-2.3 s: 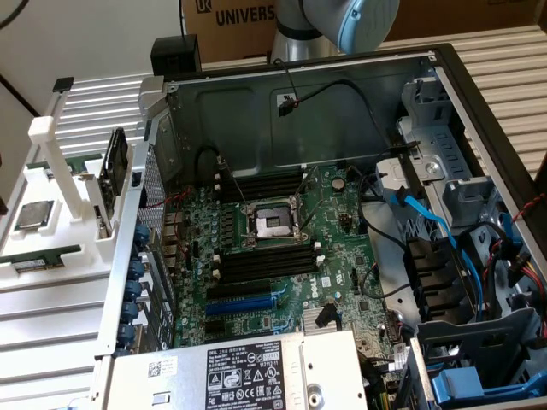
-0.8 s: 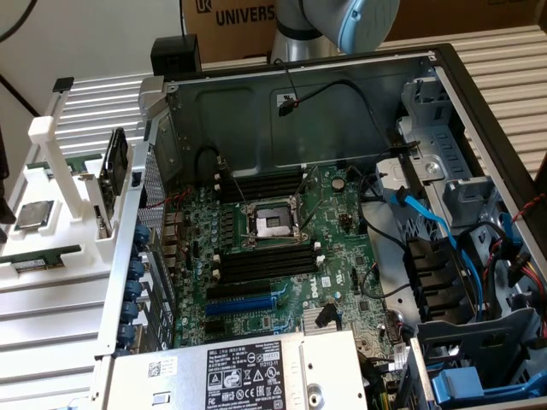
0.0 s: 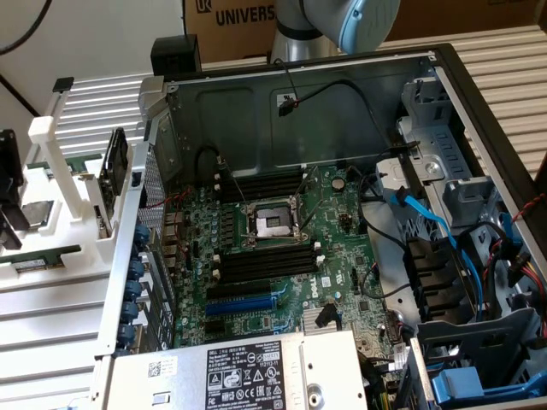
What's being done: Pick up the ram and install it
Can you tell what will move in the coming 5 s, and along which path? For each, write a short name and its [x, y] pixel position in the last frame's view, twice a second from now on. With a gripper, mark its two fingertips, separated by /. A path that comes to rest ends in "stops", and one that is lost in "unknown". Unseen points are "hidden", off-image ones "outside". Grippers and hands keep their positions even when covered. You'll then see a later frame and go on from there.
black robot gripper: [14, 249]/[23, 228] [20, 252]/[29, 232] [26, 255]/[34, 234] [31, 256]/[38, 236] [31, 258]/[38, 238] [32, 258]/[38, 239] [34, 259]/[39, 240] [38, 258]/[43, 239] [41, 258]/[45, 239] stops

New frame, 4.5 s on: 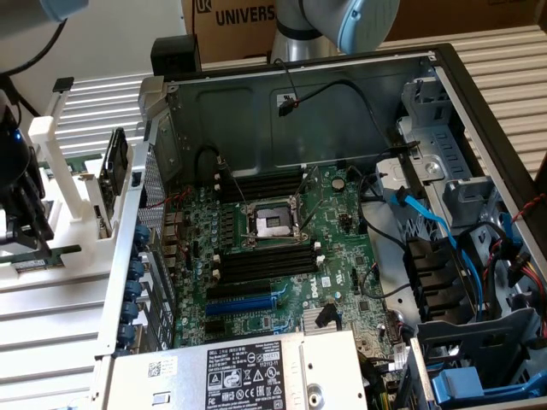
black robot gripper: [44, 257]/[47, 238] [44, 259]/[48, 240] [44, 260]/[48, 242] [44, 261]/[47, 243] [44, 262]/[47, 244] [44, 263]/[47, 244] [44, 264]/[47, 245] [44, 263]/[47, 247] [44, 261]/[47, 250] [45, 260]/[46, 252] [45, 258]/[46, 255]

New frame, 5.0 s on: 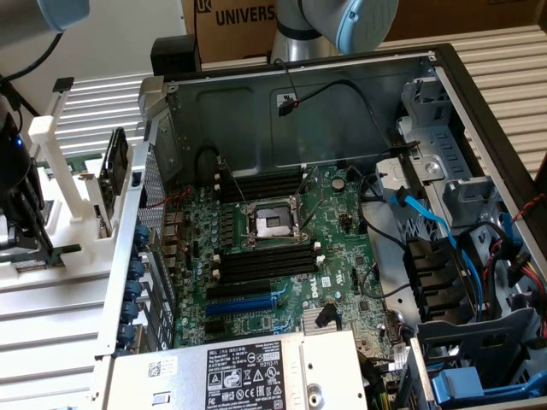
green RAM stick: [37, 259] [37, 258] [38, 258] [36, 255] [30, 242] [23, 228] [15, 214] [10, 200] [7, 187] [4, 174] [1, 161]
black robot gripper: [45, 258]/[46, 255] [45, 257]/[46, 255] [45, 257]/[46, 254] [43, 254]/[44, 251] [35, 240]/[36, 238] [27, 226]/[28, 224] [18, 212]/[19, 209] [12, 198]/[13, 195] [9, 184]/[9, 181] [5, 170]/[5, 167] [1, 156]/[2, 153]

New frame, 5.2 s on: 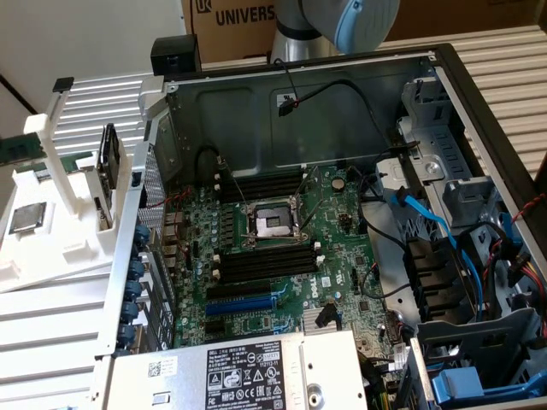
green RAM stick: [0, 155] [0, 145] [6, 134] [16, 122] [24, 113] [33, 102] [45, 97] [57, 92] [69, 89] [83, 86] [97, 83]
black robot gripper: [0, 150]/[0, 148] [1, 140]/[2, 137] [8, 129]/[9, 127] [19, 118]/[20, 115] [27, 109]/[28, 106] [38, 97]/[38, 95] [50, 92]/[51, 89] [63, 86]/[64, 84] [77, 83]/[78, 80] [92, 81]/[93, 78] [106, 78]/[107, 76]

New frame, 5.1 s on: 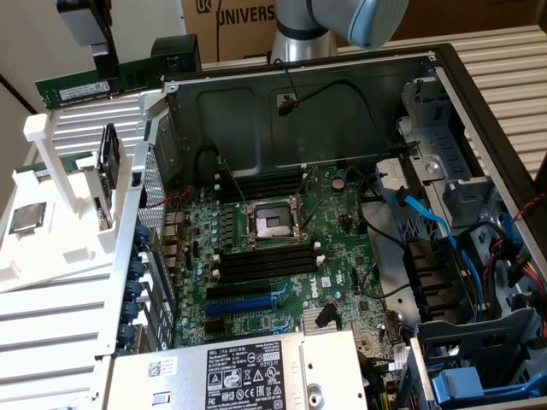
green RAM stick: [100, 83] [112, 81] [124, 79] [136, 77] [146, 75] [158, 74] [170, 72] [182, 70] [193, 69] [205, 67] [209, 67]
black robot gripper: [109, 78]/[109, 75] [121, 76]/[121, 73] [134, 73]/[135, 71] [145, 71]/[146, 68] [156, 69]/[156, 67] [167, 68]/[168, 65] [179, 66]/[180, 63] [192, 65]/[193, 62] [204, 63]/[205, 61] [216, 62]/[217, 59] [221, 61]/[221, 59]

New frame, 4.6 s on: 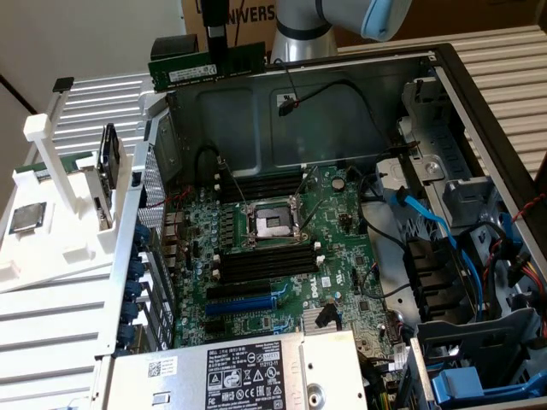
green RAM stick: [208, 67] [210, 67] [212, 67] [214, 67] [217, 67] [221, 67] [228, 66] stops
black robot gripper: [219, 61]/[220, 59] [221, 61]/[222, 59] [223, 61]/[224, 59] [225, 61]/[226, 59] [227, 61]/[228, 59] [232, 61]/[232, 59] [239, 62]/[240, 60] stops

